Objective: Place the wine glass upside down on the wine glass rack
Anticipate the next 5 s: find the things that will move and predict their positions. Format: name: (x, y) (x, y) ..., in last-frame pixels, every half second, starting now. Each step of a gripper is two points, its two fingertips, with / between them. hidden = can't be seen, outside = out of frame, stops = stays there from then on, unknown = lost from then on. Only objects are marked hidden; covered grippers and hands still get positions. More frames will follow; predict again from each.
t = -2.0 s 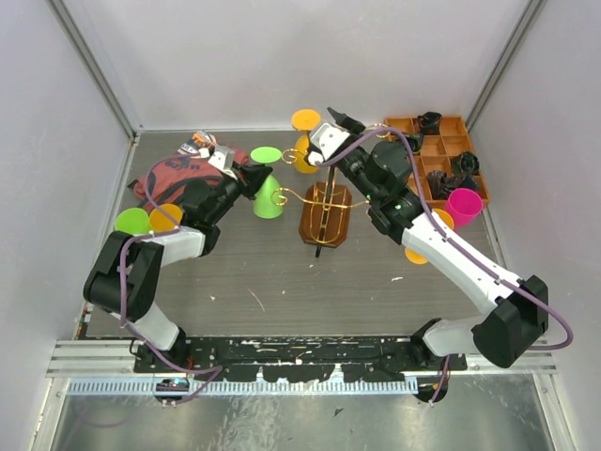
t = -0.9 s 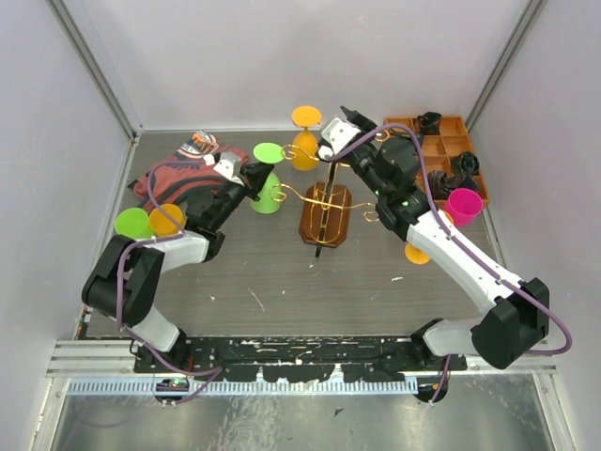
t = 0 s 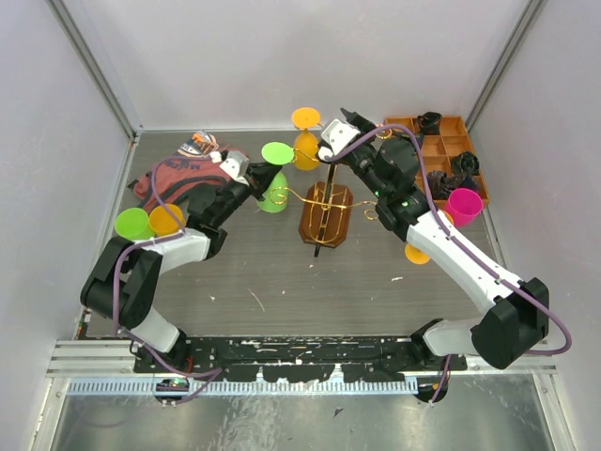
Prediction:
green wine glass: (274, 181) (292, 185) (297, 184) (289, 180) (283, 180) (293, 184) stops
pink wine glass: (459, 212) (459, 212) (459, 212) (459, 212) (459, 212) (459, 212) (459, 212) (459, 212) (459, 212) (458, 213) (460, 190)
robot's left gripper: (279, 162)/(279, 162) (297, 166)/(297, 166) (303, 164)/(303, 164) (291, 160)/(291, 160) (286, 160)/(286, 160) (289, 163)/(297, 169) (265, 171)/(282, 179) (223, 150)/(251, 155) (211, 117)/(242, 120) (213, 125)/(243, 129) (215, 124)/(245, 128)
robot's right gripper: (322, 130)/(341, 109) (322, 130)/(341, 109) (323, 131)/(341, 109) (323, 131)/(341, 110) (322, 131)/(341, 110) (322, 136)/(340, 115) (356, 102)/(381, 90) (434, 136)/(459, 142) (444, 178)/(471, 187) (437, 195)/(458, 203) (456, 194)/(456, 194)

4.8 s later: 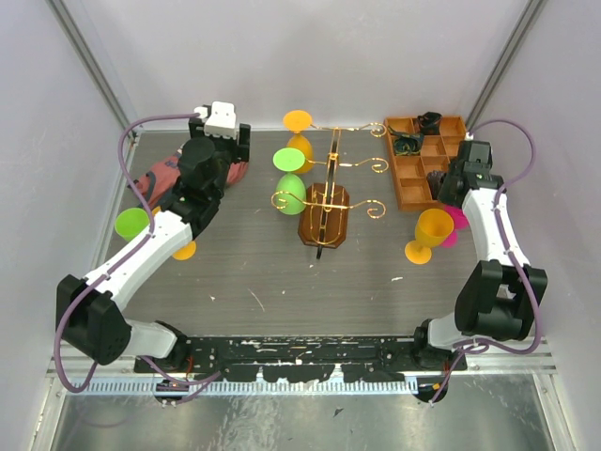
pink wine glass: (456, 216) (466, 148) (440, 94) (356, 63) (302, 52) (282, 62) (270, 68) (265, 71) (262, 73) (255, 73) (243, 69)
robot's left gripper: (213, 125)/(243, 129) (214, 103)/(246, 107) (209, 67)/(245, 62) (223, 86)/(245, 62) (231, 88)/(239, 58) (244, 89)/(250, 63) (248, 78)/(251, 60) (244, 73)/(246, 58) (239, 69)/(240, 58) (239, 68)/(239, 59) (243, 52)/(243, 49)
robot's right gripper: (447, 202)/(449, 202) (484, 151)/(484, 151) (448, 57)/(448, 57) (340, 62)/(340, 62) (303, 78)/(303, 78) (283, 87)/(283, 87) (274, 91)/(274, 91) (269, 94)/(269, 94) (266, 96)/(266, 96) (263, 98)/(263, 98) (256, 108)/(268, 93)

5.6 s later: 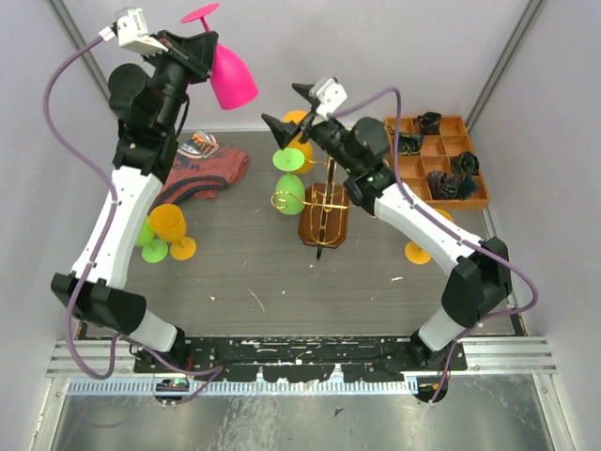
pink wine glass: (226, 64) (236, 124) (245, 184) (256, 237) (270, 230) (285, 229) (286, 221) (277, 214) (280, 220) stops
robot's left gripper: (211, 33)/(213, 32) (224, 138)/(226, 139) (232, 196)/(233, 197) (260, 216)/(261, 217) (273, 209)/(275, 210) (288, 211)/(289, 212) (288, 203)/(289, 204) (272, 195)/(273, 196) (278, 205)/(280, 206) (269, 207)/(289, 220) (228, 227)/(256, 237)
robot's right gripper: (265, 113)/(293, 85) (336, 79)/(372, 66) (342, 82)/(378, 70) (342, 91)/(377, 79) (345, 92)/(381, 78) (349, 97)/(384, 83) (352, 98)/(388, 84) (353, 98)/(389, 84) (354, 98)/(390, 84) stops

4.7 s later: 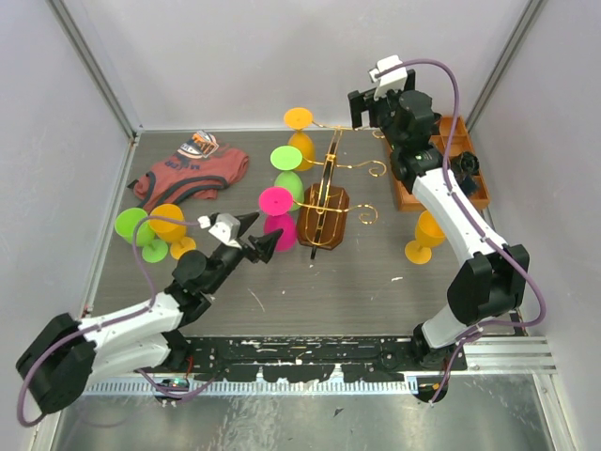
orange wine glass: (171, 228) (171, 228) (171, 228) (171, 228) (171, 228) (174, 229) (189, 208) (217, 151) (244, 95) (257, 71) (259, 68)
robot's left gripper: (259, 213)/(281, 227) (203, 235)/(236, 238) (193, 219)/(228, 220) (171, 195)/(207, 189) (174, 223)/(206, 219) (180, 225)/(203, 221) (196, 212)/(196, 212) (194, 103)/(194, 103) (264, 91)/(264, 91) (273, 87)/(273, 87) (275, 86)/(275, 86)
robot's right gripper: (354, 100)/(390, 86) (357, 104)/(393, 91) (357, 106)/(393, 94) (358, 105)/(394, 93) (359, 108)/(395, 96) (361, 109)/(396, 97) (360, 109)/(396, 98) (338, 92)/(370, 94) (318, 74)/(329, 91) (291, 73)/(291, 87) (288, 56)/(283, 66)

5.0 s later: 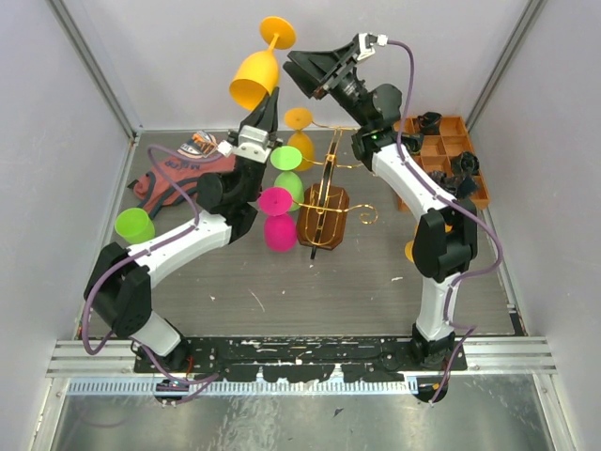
orange wine glass: (259, 68) (268, 70) (275, 69) (283, 63) (324, 61) (390, 78) (416, 131) (413, 160) (393, 164) (378, 164) (370, 159)
robot's left gripper: (275, 86)/(275, 86) (281, 88)/(281, 88) (288, 90)/(288, 90) (281, 89)/(299, 96) (257, 113)/(285, 121) (217, 109)/(249, 113) (221, 114)/(253, 118) (228, 118)/(259, 123) (228, 118)/(259, 123) (231, 120)/(261, 125) (233, 121)/(262, 126)
robot's right gripper: (288, 55)/(283, 65) (279, 51)/(275, 60) (280, 51)/(277, 56) (285, 42)/(285, 42) (331, 29)/(331, 30) (409, 54)/(411, 54) (439, 108)/(442, 109) (419, 142)/(421, 141) (391, 146)/(393, 145) (383, 148)/(385, 147) (373, 143)/(375, 142)

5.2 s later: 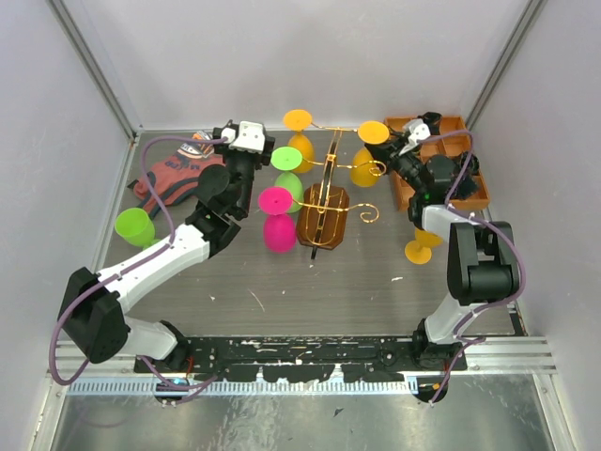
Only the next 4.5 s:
orange wine glass: (366, 157) (372, 155) (375, 156) (378, 161) (375, 155) stops
robot's left gripper: (233, 121)/(262, 126) (232, 122)/(262, 126) (231, 121)/(261, 126) (231, 122)/(261, 126) (228, 121)/(259, 125) (221, 123)/(254, 128) (216, 96)/(255, 104) (192, 115)/(229, 122) (135, 189)/(173, 195) (118, 226)/(157, 226)
robot's right gripper: (368, 142)/(370, 141) (372, 138)/(374, 137) (377, 139)/(379, 138) (379, 144)/(381, 143) (376, 152)/(387, 147) (401, 152)/(415, 148) (443, 151)/(463, 154) (442, 177)/(463, 183) (442, 124)/(461, 133) (431, 134)/(447, 143)

